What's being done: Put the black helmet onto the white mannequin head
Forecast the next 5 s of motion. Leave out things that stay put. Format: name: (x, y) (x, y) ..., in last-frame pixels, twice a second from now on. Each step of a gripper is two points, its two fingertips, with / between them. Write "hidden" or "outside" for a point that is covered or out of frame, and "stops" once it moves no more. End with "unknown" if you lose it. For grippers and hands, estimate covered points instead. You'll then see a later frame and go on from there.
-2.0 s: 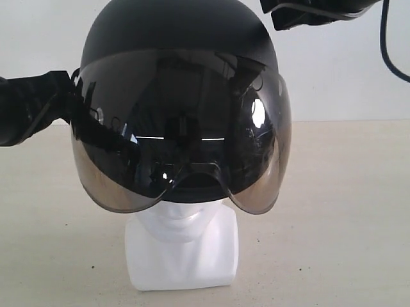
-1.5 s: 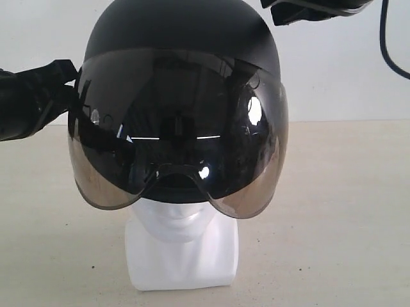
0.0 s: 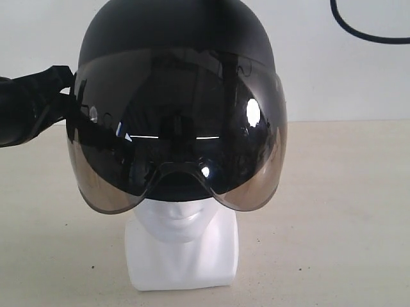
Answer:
left gripper: (88, 92)/(91, 106) (88, 98)/(91, 112) (88, 104)/(92, 119) (79, 113)/(81, 126) (62, 111)/(58, 115) outside outside outside outside outside outside

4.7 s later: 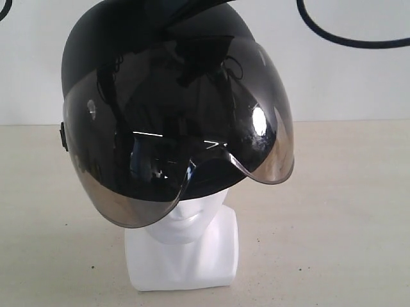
black helmet with tinted visor: (174, 105) (172, 105) (171, 105) (171, 109) (170, 113) (169, 119) stops
right gripper: (160, 31)/(154, 13) (168, 33)/(165, 13) (173, 31)/(173, 10) (177, 49)/(176, 20) (181, 67)/(179, 30) (186, 107)/(186, 45) (197, 164)/(193, 108) (290, 62)/(291, 31) outside outside (392, 117)/(397, 155)

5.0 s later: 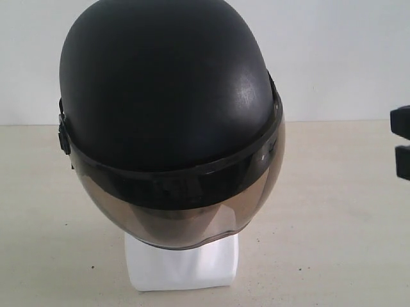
left gripper: outside outside outside (27, 51)/(0, 72) (49, 70)/(10, 91) (58, 77)/(24, 97) (61, 61)/(38, 77) (54, 37)/(31, 55) (41, 15)/(10, 42) outside outside
right gripper: (391, 122)/(397, 161) (396, 49)/(407, 69) (366, 27)/(368, 46) (323, 23)/(312, 47) (294, 29)/(288, 47) (270, 50)/(278, 58) (262, 63)/(278, 66) (269, 52)/(294, 57) (288, 30)/(323, 47) (330, 59)/(359, 106) (370, 201)/(377, 194)

